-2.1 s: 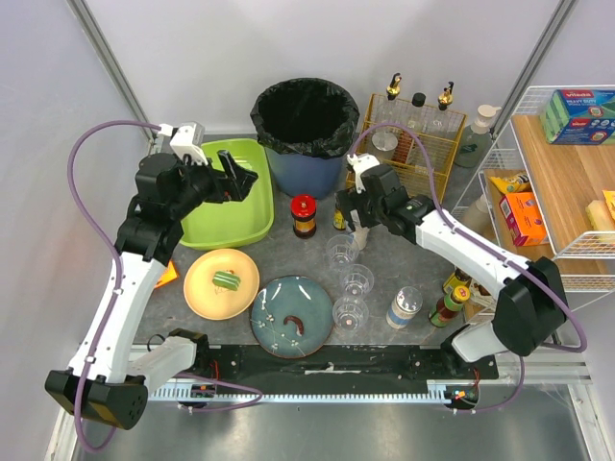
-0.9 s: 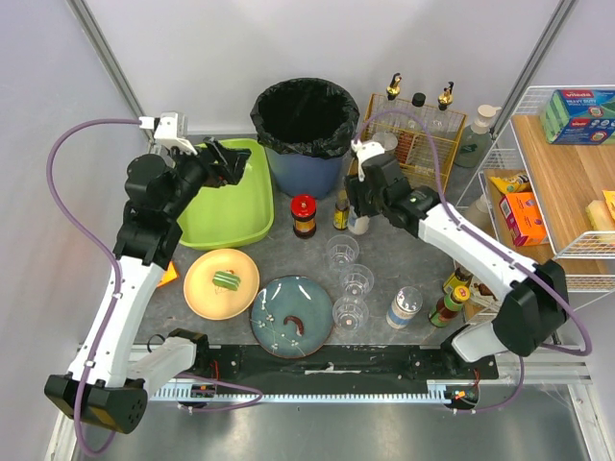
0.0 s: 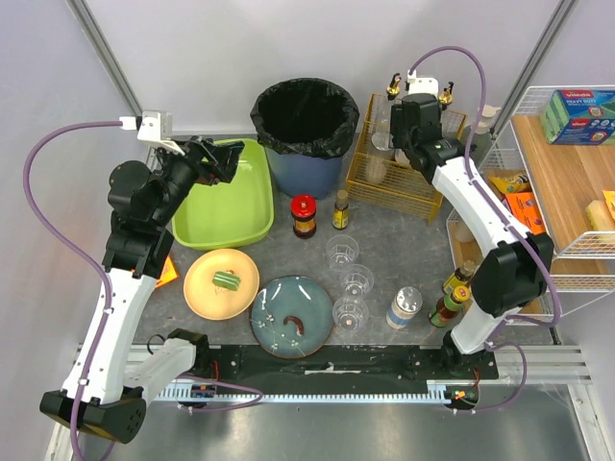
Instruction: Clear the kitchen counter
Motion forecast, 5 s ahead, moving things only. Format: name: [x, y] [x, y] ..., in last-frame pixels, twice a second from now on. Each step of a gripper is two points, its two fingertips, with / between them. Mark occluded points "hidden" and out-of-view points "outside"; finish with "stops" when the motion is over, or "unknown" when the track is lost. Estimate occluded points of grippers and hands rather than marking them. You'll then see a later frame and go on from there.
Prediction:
white spice jar with silver lid: [405, 150] [405, 152] [403, 163] stops
spice jar with blue label: [404, 307] [404, 307] [404, 307] [404, 307] [404, 307] [404, 307] [404, 307] [403, 306] [403, 304] [398, 277] [412, 203]
robot's left gripper: [213, 139]/[242, 141] [211, 139]/[240, 140] [209, 139]/[238, 140] [210, 142]/[239, 143] [210, 143]/[239, 144] [212, 144]/[245, 145] [234, 147]/[262, 154] [233, 152]/[261, 159] [227, 154]/[256, 159] [216, 143]/[248, 148] [205, 140]/[239, 145]
robot's right gripper: [401, 133]/[424, 133] [403, 130]/[425, 131] [402, 146]/[423, 149] [396, 146]/[424, 151] [397, 138]/[427, 144] [381, 190]/[413, 191] [386, 260]/[419, 259] [392, 293]/[422, 291] [394, 304]/[419, 301] [390, 270]/[412, 267] [386, 184]/[410, 184]

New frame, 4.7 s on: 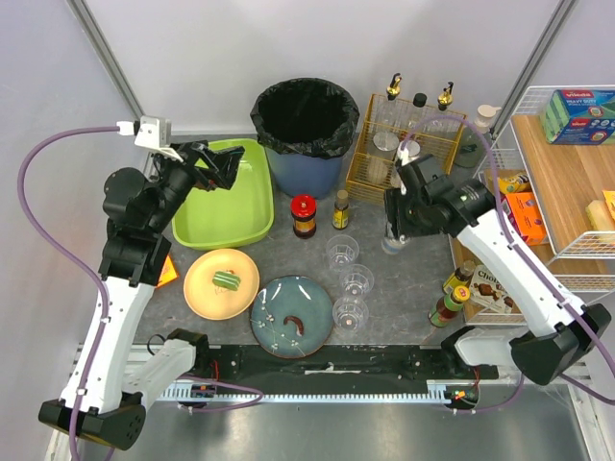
spice jar with blue label: [395, 237] [425, 179] [440, 154] [436, 161] [432, 169] stops
robot's left gripper: [208, 140]/[241, 146] [202, 140]/[237, 146] [197, 143]/[233, 148] [200, 146]/[235, 150] [200, 147]/[235, 151] [201, 149]/[235, 153] [201, 150]/[236, 154] [199, 154]/[234, 159] [198, 158]/[233, 162] stops
robot's right gripper: [389, 233]/[412, 231] [405, 153]/[430, 155] [435, 133]/[459, 137] [429, 137]/[452, 141] [426, 155]/[447, 159] [421, 155]/[450, 161] [421, 139]/[454, 143] [341, 178]/[369, 161] [301, 209]/[325, 187] [292, 220]/[317, 201] [286, 213]/[311, 196]

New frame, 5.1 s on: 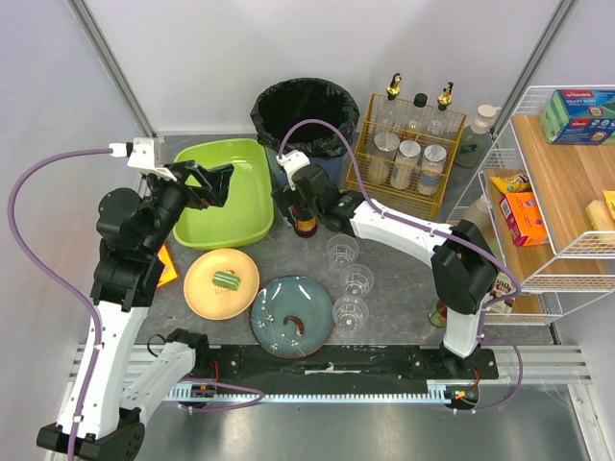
sauce jar with red lid: [304, 216] [304, 216] [304, 216] [301, 214] [299, 207] [359, 167] [373, 165] [370, 166] [368, 166] stops
robot's right gripper: [287, 212]/[313, 195] [291, 212]/[317, 196] [294, 217]/[316, 204] [295, 216]/[315, 205] [293, 201]/[313, 186] [355, 155]/[381, 148] [371, 152]/[397, 153] [367, 151]/[392, 155] [368, 148]/[392, 153] [371, 156]/[394, 161] [371, 168]/[395, 171]

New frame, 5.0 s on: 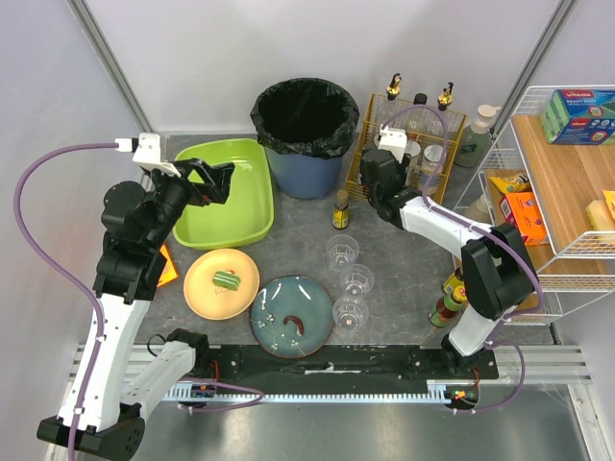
small yellow-labelled bottle: [340, 210] [340, 210] [340, 210] [340, 210] [340, 210] [340, 210] [341, 210] [342, 210] [362, 190] [387, 169] [385, 173]
robot's right gripper: [370, 169]/[393, 172] [366, 168]/[389, 171] [363, 166]/[386, 172] [346, 163]/[374, 166] [343, 160]/[375, 160] [335, 174]/[358, 168] [332, 197]/[351, 191] [340, 197]/[348, 195] [362, 171]/[372, 170] [393, 155]/[403, 156] [387, 163]/[396, 165]

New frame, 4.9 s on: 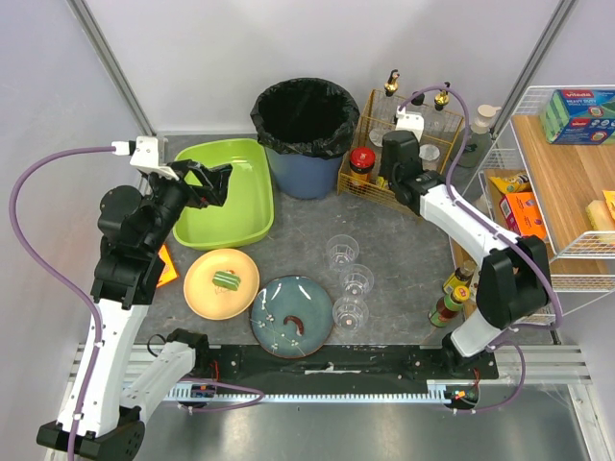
small yellow-labelled bottle: [458, 278] [458, 278] [458, 278] [458, 278] [458, 278] [458, 278] [458, 278] [459, 277] [452, 259] [434, 222] [418, 196]
robot's left gripper: [193, 160]/[229, 164] [192, 160]/[229, 164] [192, 160]/[229, 164] [195, 162]/[231, 167] [243, 169]/[268, 184] [251, 174]/[274, 189] [247, 172]/[272, 185] [244, 171]/[270, 183] [241, 171]/[268, 183] [238, 171]/[265, 183] [236, 173]/[264, 184]
robot's right gripper: [389, 161]/[398, 162] [385, 165]/[394, 166] [376, 163]/[400, 166] [388, 155]/[420, 158] [413, 200]/[446, 203] [446, 243]/[482, 251] [454, 260]/[482, 269] [462, 262]/[474, 266] [461, 244]/[471, 246] [446, 203]/[455, 205] [423, 173]/[432, 174]

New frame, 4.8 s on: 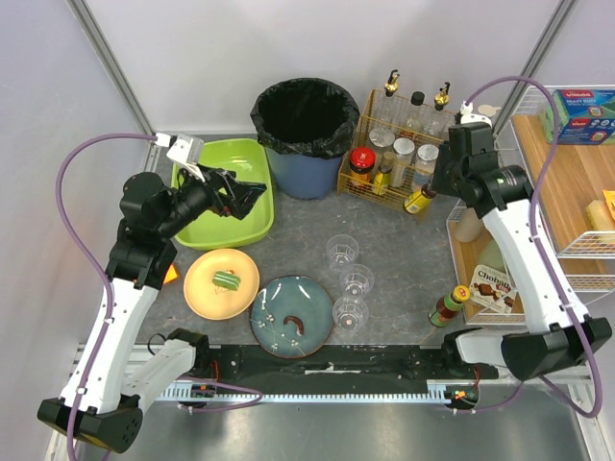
small yellow-labelled bottle: [421, 198] [412, 192] [403, 186] [397, 182] stops
robot's left gripper: [237, 173]/[264, 184] [233, 174]/[261, 185] [228, 173]/[258, 183] [226, 172]/[256, 183] [224, 172]/[255, 183] [225, 173]/[256, 183] [245, 176]/[271, 191] [349, 234]/[360, 261] [426, 273]/[432, 301] [461, 289]/[468, 318] [470, 291]/[474, 304]
robot's right gripper: [434, 181]/[444, 182] [419, 152]/[428, 153] [408, 158]/[416, 158] [399, 167]/[407, 167] [392, 165]/[415, 165] [396, 161]/[425, 161] [409, 198]/[444, 194] [407, 158]/[444, 160] [427, 119]/[464, 122] [429, 132]/[465, 135] [441, 144]/[479, 148]

